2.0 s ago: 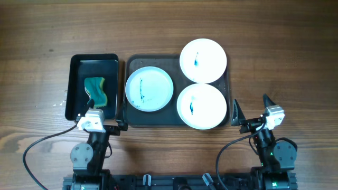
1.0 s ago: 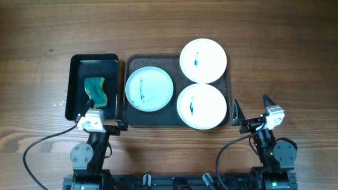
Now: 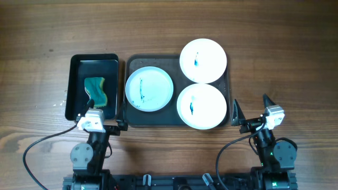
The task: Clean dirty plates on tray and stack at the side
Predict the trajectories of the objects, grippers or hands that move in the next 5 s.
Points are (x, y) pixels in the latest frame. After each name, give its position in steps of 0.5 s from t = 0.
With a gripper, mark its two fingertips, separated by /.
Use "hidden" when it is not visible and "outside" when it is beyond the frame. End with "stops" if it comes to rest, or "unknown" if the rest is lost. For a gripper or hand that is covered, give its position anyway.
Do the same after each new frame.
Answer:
robot's left gripper: (94, 100)/(121, 102) (94, 100)/(121, 102) (94, 100)/(121, 102) (93, 100)/(121, 102) (100, 99)/(128, 105) (97, 75)/(126, 77) (101, 70)/(129, 70) (80, 94)/(110, 87) (86, 84)/(112, 76) (84, 81)/(108, 72) (85, 81)/(110, 71)
robot's right gripper: (235, 100)/(263, 95) (235, 100)/(263, 95) (235, 100)/(263, 95) (235, 100)/(263, 95) (232, 101)/(259, 94) (226, 81)/(251, 74) (216, 80)/(235, 80) (200, 83)/(219, 82) (177, 80)/(193, 80) (170, 82)/(179, 82) (170, 85)/(174, 85)

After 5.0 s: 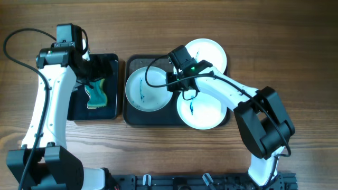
robot's left gripper: (85, 81)/(110, 71) (84, 81)/(106, 72) (84, 89)/(98, 83) (86, 89)/(99, 85) (91, 93)/(101, 90) (88, 95)/(111, 87) stops

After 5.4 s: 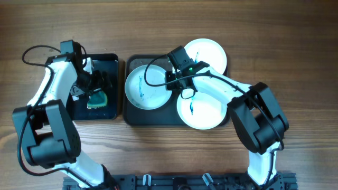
robot's left gripper: (88, 95)/(111, 87) (88, 95)/(111, 87) (88, 95)/(111, 87) (88, 95)/(111, 87) (88, 95)/(111, 87) (84, 87)/(107, 81) (95, 82)/(116, 74) (81, 82)/(105, 72) (77, 85)/(103, 81) (87, 86)/(107, 84) (91, 89)/(108, 88)

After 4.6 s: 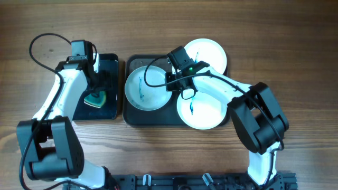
green and yellow sponge: (97, 93) (97, 95) (98, 97) (116, 78) (138, 86) (144, 95) stops
robot's left gripper: (87, 86)/(108, 85) (93, 91)/(108, 90) (100, 93)/(100, 93) (121, 75)/(121, 75) (136, 83)/(136, 83) (145, 91)/(145, 91) stops
robot's right gripper: (171, 85)/(171, 85) (171, 85)/(171, 85) (171, 85)/(171, 85) (170, 87)/(170, 87) (172, 88)/(172, 88) (172, 88)/(172, 88) (158, 84)/(179, 84) (155, 79)/(175, 78) stops

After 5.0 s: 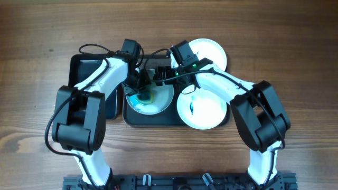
green and yellow sponge: (144, 96) (144, 96) (143, 98) (149, 100) (147, 98) (144, 97) (141, 96) (146, 94) (149, 96) (143, 99) (153, 98)
robot's left gripper: (145, 91)/(145, 91) (145, 92)/(145, 92) (141, 95)/(141, 95) (153, 97)/(153, 97) (142, 94)/(142, 94) (142, 90)/(142, 90) (138, 85)/(138, 85) (153, 89)/(153, 89) (149, 94)/(149, 94) (139, 96)/(139, 96) (145, 88)/(145, 88)
robot's right gripper: (155, 79)/(175, 78) (166, 88)/(174, 88) (170, 90)/(171, 90) (171, 93)/(171, 93) stops

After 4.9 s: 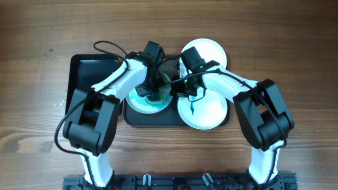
green and yellow sponge: (155, 97) (147, 102) (135, 92) (123, 80) (114, 70) (114, 71) (118, 72) (131, 73) (142, 74) stops
pale blue-white plate: (149, 91) (148, 94) (149, 92) (155, 89) (161, 85) (164, 75) (172, 72) (230, 67) (259, 77) (253, 85) (253, 85)
robot's left gripper: (152, 90)/(152, 90) (149, 98)/(149, 98) (133, 91)/(133, 91) (123, 65)/(123, 65) (112, 66)/(112, 66) (112, 67)/(112, 67) (113, 68)/(113, 68) (133, 69)/(133, 69) (141, 69)/(142, 69) stops
robot's right gripper: (171, 94)/(171, 94) (171, 95)/(171, 95) (171, 94)/(171, 94) (174, 97)/(174, 97) (188, 84)/(188, 84) (181, 69)/(181, 69) (184, 73)/(185, 73) (274, 70)/(275, 71) (278, 91)/(278, 92) (259, 95)/(264, 99) (230, 111)/(236, 112)

